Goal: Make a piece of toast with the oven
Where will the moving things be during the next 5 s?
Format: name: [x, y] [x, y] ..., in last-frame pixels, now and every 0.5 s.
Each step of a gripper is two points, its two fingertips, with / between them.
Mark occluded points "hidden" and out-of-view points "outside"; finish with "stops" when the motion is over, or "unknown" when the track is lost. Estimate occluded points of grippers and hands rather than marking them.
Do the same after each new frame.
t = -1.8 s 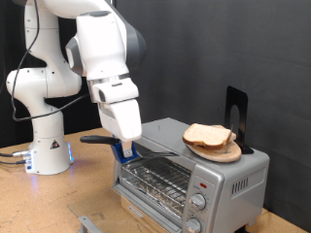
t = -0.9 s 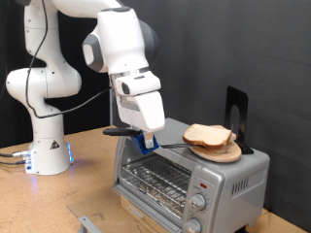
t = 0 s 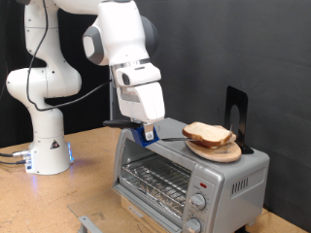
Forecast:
slice of bread: [207, 134] [211, 133] [211, 130] [210, 131] [210, 131] [211, 131] [211, 131] [211, 130] [214, 129] stops
black spatula with blue grip block: [148, 134] [156, 133] [150, 126] [144, 128] [140, 133] [144, 134] [152, 132] [149, 127] [155, 125] [161, 126] [167, 126]
gripper: [148, 139]/[142, 136] [156, 137]/[149, 135] [148, 128]/[142, 126] [145, 130]/[139, 127] [136, 139]/[131, 134] [144, 139]/[138, 135] [152, 137]/[145, 133] [148, 131]/[142, 127] [152, 129]/[146, 126] [160, 130]/[154, 126] [166, 132]/[160, 128]

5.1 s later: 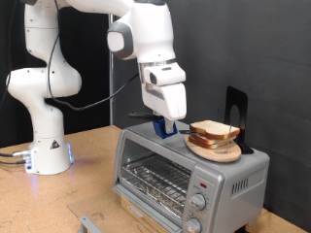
slice of bread: [215, 130] [215, 131] [215, 130] [214, 128] [206, 120] [194, 108] [182, 114] [144, 120] [108, 130] [114, 153] [119, 182]
black spatula with blue grip block: [169, 126] [177, 128] [186, 131] [185, 130] [176, 122] [164, 110] [152, 116] [113, 124] [73, 133] [79, 157] [85, 185]
gripper: [167, 132]/[162, 128] [176, 133]/[170, 128] [184, 135]/[178, 132] [187, 135]/[180, 132] [176, 127]/[169, 124] [162, 115]/[157, 112] [149, 121]/[144, 117] [109, 129]/[105, 125] [70, 138]/[69, 133] [75, 161]/[74, 156] [83, 196]/[82, 188]

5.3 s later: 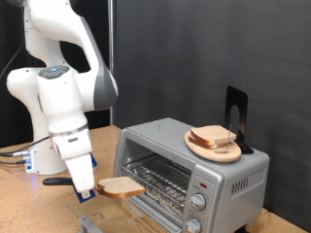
slice of bread: [121, 187] [138, 178] [158, 171] [173, 169] stops
black spatula with blue grip block: [88, 191] [108, 177] [123, 166] [124, 161] [108, 162] [97, 159] [102, 131] [106, 123] [135, 111] [155, 109] [161, 117]
gripper: [85, 195]/[82, 188] [108, 181]/[102, 175] [126, 169]/[119, 164] [126, 167]/[118, 161] [109, 168]/[103, 162] [95, 164]/[91, 158] [100, 136]/[96, 133] [105, 128]/[100, 124] [133, 115]/[128, 111] [153, 112]/[149, 108] [164, 119]/[160, 115]

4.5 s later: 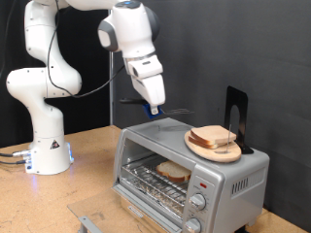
black spatula with blue grip block: [155, 109] [161, 117] [165, 122] stops
gripper: [153, 112]/[149, 108] [164, 119]/[160, 115] [167, 127]/[160, 119] [163, 116]/[154, 109] [152, 115]/[143, 108] [123, 110]/[115, 103] [97, 111]/[92, 104] [88, 109]/[93, 91] [88, 108]/[97, 84] [60, 119]/[74, 92] [43, 125]/[57, 97]

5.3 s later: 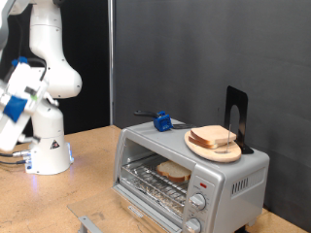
glass oven door with grey handle: [123, 217] [123, 217] [123, 217] [123, 217] [123, 216] [125, 209] [133, 198] [143, 187] [153, 177] stops
gripper: [41, 139]/[56, 111] [43, 175]/[62, 148] [53, 205]/[73, 179] [70, 226]/[88, 201] [89, 216]/[104, 189] [89, 192]/[100, 165] [103, 169]/[111, 142] [125, 151]/[131, 125] [116, 150]/[126, 125] [110, 148]/[119, 121] [115, 159]/[126, 130]

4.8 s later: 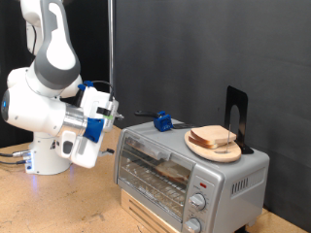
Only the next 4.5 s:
gripper: [113, 151]/[122, 123] [119, 159]/[129, 130] [128, 157]/[136, 126] [139, 166]/[148, 133] [152, 175]/[162, 141] [153, 182]/[160, 147] [160, 217]/[167, 181] outside/[172, 207] outside/[176, 216] outside/[186, 217]

